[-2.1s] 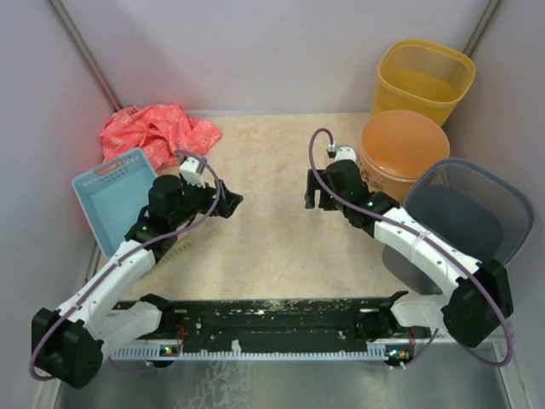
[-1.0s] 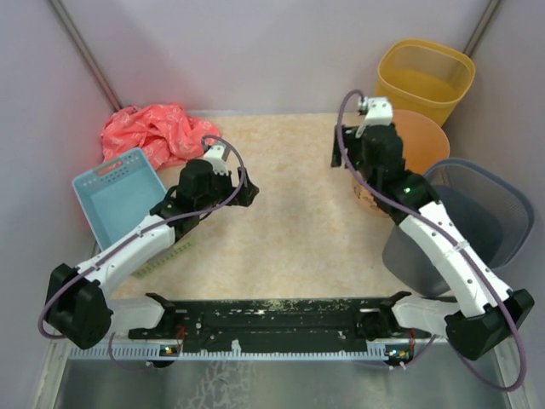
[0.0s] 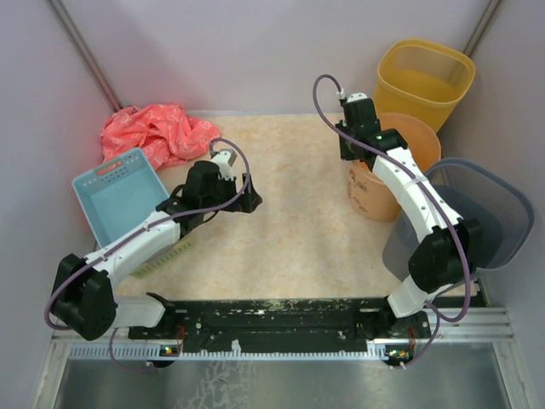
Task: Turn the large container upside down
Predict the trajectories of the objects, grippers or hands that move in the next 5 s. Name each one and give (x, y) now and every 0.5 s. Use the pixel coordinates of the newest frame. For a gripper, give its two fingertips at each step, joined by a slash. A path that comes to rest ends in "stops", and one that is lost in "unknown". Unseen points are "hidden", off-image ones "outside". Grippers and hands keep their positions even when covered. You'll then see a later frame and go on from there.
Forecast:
orange capybara bucket: (389, 166) (336, 161) (269, 168) (257, 182) (260, 183) (267, 181) (263, 172) (259, 170) (254, 195) (250, 222) (250, 222)
robot's left gripper: (237, 196)/(261, 199) (213, 180)/(238, 177) (187, 168)/(211, 161) (195, 173)/(218, 165) (208, 177)/(228, 170) (223, 171)/(236, 163) (222, 145)/(233, 138) (234, 131)/(242, 127) (270, 149)/(274, 147) (262, 139)/(272, 142) (219, 180)/(234, 203)
robot's right gripper: (347, 151)/(349, 151) (302, 145)/(303, 145) (271, 145)/(272, 145) (280, 160)/(285, 164) (292, 165)/(302, 169) (300, 166)/(304, 167) (301, 163)/(304, 166) (303, 166)/(307, 171) (294, 186)/(303, 196) (310, 187)/(325, 193) (316, 199)/(332, 195)

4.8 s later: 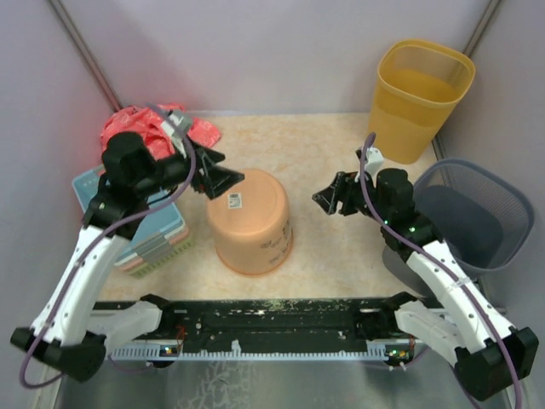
orange capybara bucket: (250, 222) (250, 222) (262, 204) (280, 172) (276, 165) (239, 135) stops
large gray bin: (451, 228) (451, 228) (451, 228) (451, 228) (451, 228) (451, 228) (451, 228) (451, 228) (446, 224) (397, 195) (280, 181)
robot's left gripper: (227, 156)/(244, 174) (220, 216)/(232, 236) (231, 248)/(237, 260) (249, 178)/(266, 180) (219, 164)/(241, 171) (211, 173)/(235, 176) (250, 183)/(271, 191) (266, 191)/(286, 201) (267, 194)/(287, 204) (247, 182)/(272, 189) (197, 168)/(221, 165)
robot's right gripper: (314, 195)/(331, 191) (317, 201)/(334, 198) (322, 201)/(342, 199) (317, 200)/(337, 196) (289, 190)/(308, 185) (270, 160)/(292, 154) (351, 130)/(389, 132) (405, 167)/(442, 187) (400, 191)/(406, 194) (359, 169)/(360, 170) (304, 160)/(305, 161)

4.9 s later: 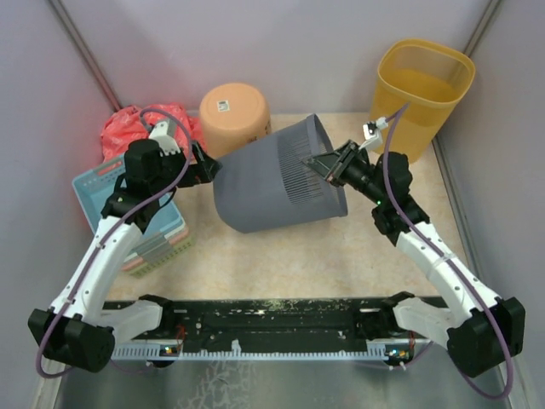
orange capybara bucket: (238, 134) (238, 134) (238, 134) (238, 134) (238, 133) (239, 131) (239, 130) (239, 130) (239, 130) (239, 130) (233, 122)
large gray bin: (281, 179) (277, 195) (276, 203) (279, 201) (284, 192) (293, 185) (288, 186) (288, 195) (289, 198) (286, 184) (287, 161)
robot's left gripper: (195, 168)/(220, 164) (209, 174)/(230, 171) (215, 181)/(235, 177) (222, 182)/(238, 177) (229, 167)/(241, 158) (243, 152)/(251, 145) (282, 135)/(284, 136) (312, 163)/(311, 162) (273, 157)/(283, 176) (248, 184)/(264, 205) (255, 196)/(271, 211)
robot's right gripper: (305, 158)/(306, 158) (314, 184)/(319, 190) (326, 185)/(331, 186) (330, 185)/(331, 185) (337, 183)/(338, 184) (349, 188)/(350, 189) (357, 206)/(357, 207) (345, 229)/(350, 236) (321, 225)/(334, 221) (296, 225)/(308, 224) (319, 168)/(336, 179)

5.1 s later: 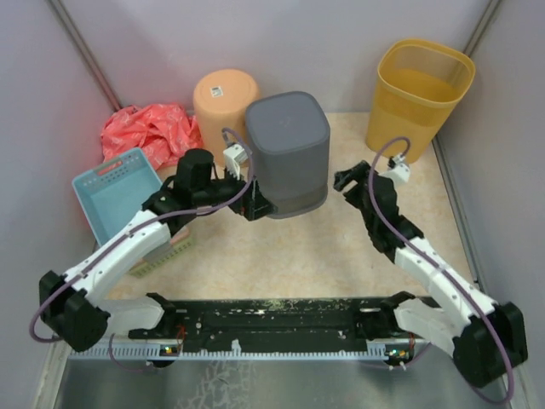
large gray bin: (288, 154) (304, 134) (310, 125) stops
large yellow bin: (416, 101) (416, 101) (416, 101) (416, 101) (416, 101) (415, 102) (429, 109) (428, 136) (359, 180) (308, 204) (298, 205)
robot's left gripper: (260, 196)/(277, 208) (299, 155)/(315, 163) (271, 164)/(288, 178) (241, 214)/(261, 222) (240, 227)/(260, 231) (241, 223)/(262, 227) (243, 223)/(264, 227) (251, 214)/(271, 219) (247, 187)/(269, 189) (232, 182)/(249, 178) (230, 194)/(248, 189)
robot's right gripper: (338, 173)/(355, 185) (384, 191)/(403, 203) (343, 194)/(362, 201) (306, 151)/(323, 159) (363, 121)/(385, 129) (377, 64)/(403, 65) (373, 103)/(390, 101) (386, 124)/(390, 124) (373, 160)/(374, 161) (334, 175)/(334, 175) (334, 169)/(341, 174)

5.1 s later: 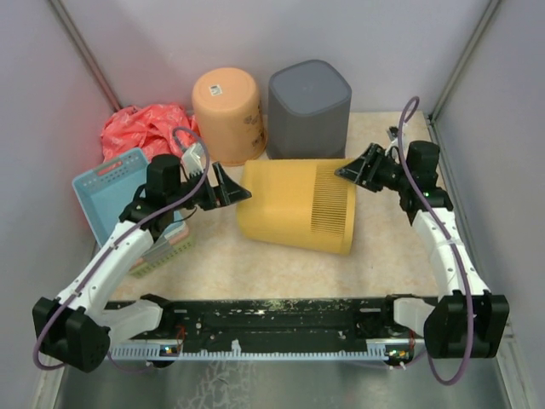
large yellow bin: (298, 204) (301, 204) (304, 201) (304, 195) (292, 187) (308, 193) (325, 199) (333, 196) (376, 180) (376, 178) (384, 169)
robot's left gripper: (233, 198)/(250, 194) (244, 203)/(258, 198) (246, 197)/(259, 190) (253, 169)/(258, 161) (286, 157)/(282, 158) (303, 156)/(302, 158) (283, 157)/(292, 167) (276, 209)/(286, 224) (330, 176)/(343, 187) (274, 170)/(296, 182) (258, 177)/(283, 187)
robot's right gripper: (336, 172)/(345, 176) (347, 186)/(358, 188) (355, 184)/(356, 185) (364, 181)/(365, 182) (354, 209)/(355, 212) (364, 192)/(377, 208) (399, 180)/(419, 194) (414, 171)/(437, 183) (415, 173)/(445, 178) (359, 216)/(381, 211) (378, 177)/(396, 187)

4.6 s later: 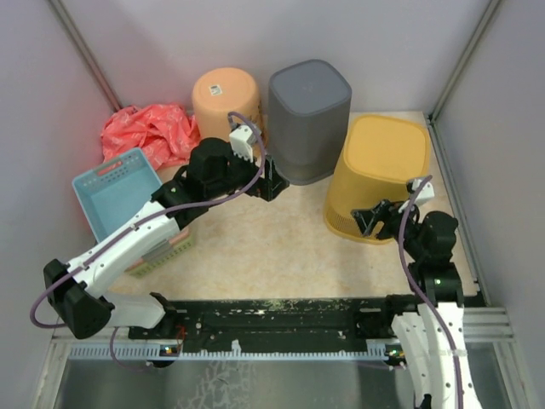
large yellow bin: (376, 178) (386, 165) (396, 149) (399, 141) (399, 141) (399, 141) (399, 141) (399, 141) (399, 141) (399, 141) (401, 134)
light blue perforated basket: (127, 205) (127, 205) (127, 205) (127, 205) (127, 205) (127, 205) (139, 170) (176, 132) (277, 141) (282, 148) (274, 156)
robot's left gripper: (265, 172)/(289, 182) (254, 178)/(279, 187) (232, 173)/(261, 177) (159, 182)/(190, 170) (159, 197)/(180, 188) (161, 194)/(179, 186) (162, 180)/(162, 180) (182, 135)/(182, 135) (274, 167)/(274, 167) (274, 171)/(274, 171) (257, 177)/(257, 177)
robot's right gripper: (353, 209)/(372, 207) (374, 171)/(391, 180) (369, 164)/(384, 178) (373, 154)/(390, 169) (393, 180)/(416, 193) (390, 183)/(412, 197) (392, 184)/(413, 197) (396, 185)/(417, 198) (428, 174)/(454, 189) (416, 174)/(440, 186) (379, 160)/(396, 172)

